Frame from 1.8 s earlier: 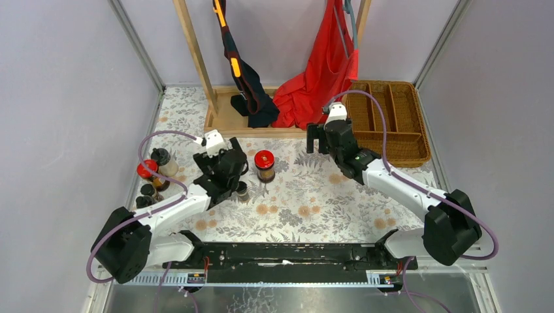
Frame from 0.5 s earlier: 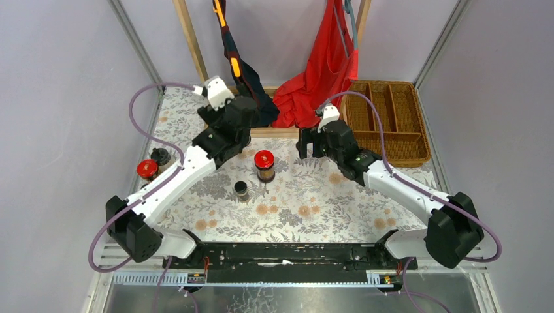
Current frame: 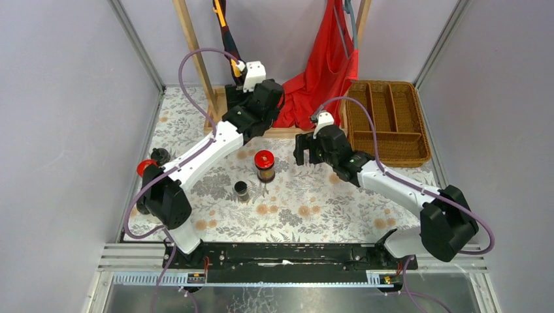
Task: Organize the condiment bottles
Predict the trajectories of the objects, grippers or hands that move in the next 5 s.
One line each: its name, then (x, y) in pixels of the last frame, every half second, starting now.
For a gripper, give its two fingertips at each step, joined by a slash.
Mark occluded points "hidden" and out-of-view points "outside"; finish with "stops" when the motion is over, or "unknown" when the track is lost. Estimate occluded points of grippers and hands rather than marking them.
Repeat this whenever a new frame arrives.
left gripper: (228, 87)/(267, 83) (219, 82)/(265, 70) (207, 103)/(251, 90) (196, 124)/(237, 109) (187, 140)/(226, 121) (179, 156)/(215, 132) (175, 156)/(209, 131) stops
right gripper: (299, 164)/(323, 162) (298, 168)/(321, 164) (299, 168)/(323, 164) (298, 168)/(321, 164) (284, 171)/(304, 165) (270, 173)/(288, 165) (262, 176)/(281, 167) (259, 178)/(278, 168) stops

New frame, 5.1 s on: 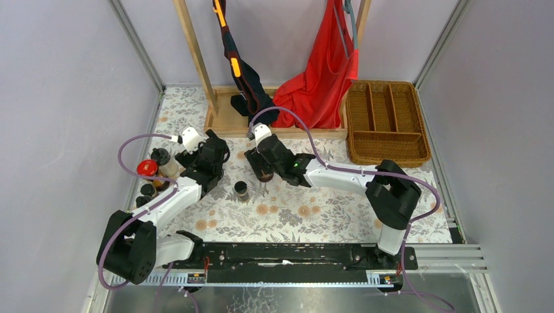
red-lidded sauce jar: (264, 166) (265, 166) (281, 169) hidden (331, 158) (352, 147) (368, 136) (376, 123) (381, 112) (383, 106) (383, 102)
right gripper: (258, 176)/(274, 168) (259, 177)/(275, 169) (275, 181)/(293, 173) (293, 182)/(312, 176) (324, 166)/(343, 163) (345, 151)/(365, 151) (360, 137)/(380, 139) (367, 120)/(388, 124) (372, 107)/(393, 111) (373, 99)/(393, 103) (374, 94)/(394, 99)

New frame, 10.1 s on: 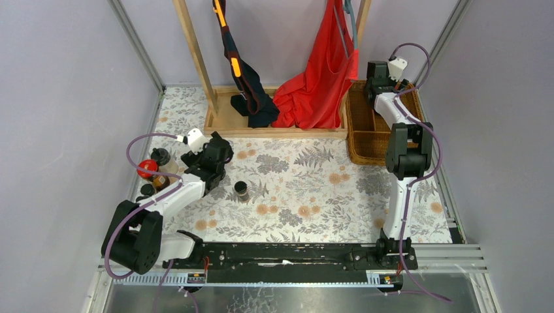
left gripper: (182, 157)/(215, 132) (182, 157)/(215, 132) (179, 157)/(212, 131) (183, 156)/(218, 133) (195, 155)/(232, 135) (208, 162)/(245, 147) (212, 169)/(245, 158) (212, 174)/(245, 166) (215, 176)/(246, 169) (221, 177)/(246, 171) (225, 176)/(249, 171)
right gripper: (368, 93)/(402, 91) (365, 83)/(406, 80) (350, 108)/(395, 113) (352, 126)/(400, 131) (350, 144)/(396, 147) (348, 152)/(394, 153) stops

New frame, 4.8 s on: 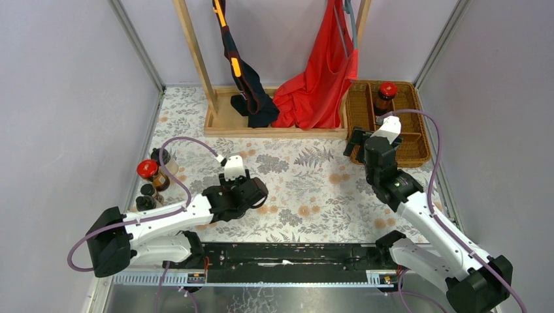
left gripper: (222, 177)/(247, 172) (230, 174)/(254, 170) (263, 159)/(288, 159) (288, 150)/(312, 152) (295, 151)/(318, 154) (295, 151)/(319, 155) (290, 150)/(321, 153) (277, 145)/(314, 145) (239, 149)/(279, 144) (226, 153)/(265, 144) (213, 156)/(251, 145)
right gripper: (347, 155)/(392, 156) (347, 155)/(392, 156) (348, 154)/(393, 156) (349, 154)/(394, 157) (350, 155)/(395, 157) (350, 155)/(395, 157) (350, 155)/(395, 157) (348, 157)/(392, 158) (338, 163)/(374, 162) (319, 171)/(351, 166) (300, 179)/(327, 170)

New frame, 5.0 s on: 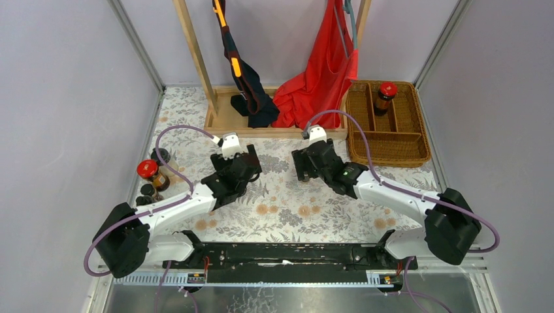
small black-capped spice shaker: (306, 171) (306, 171) hidden hidden hidden hidden hidden hidden hidden hidden (361, 106)
right gripper: (300, 179)/(327, 170) (299, 180)/(323, 173) (299, 180)/(322, 174) (300, 182)/(321, 176) (300, 182)/(321, 177) (300, 182)/(318, 177) (301, 181)/(316, 176) (316, 168)/(331, 166) (342, 145)/(357, 145) (353, 115)/(369, 117) (355, 102)/(369, 104)

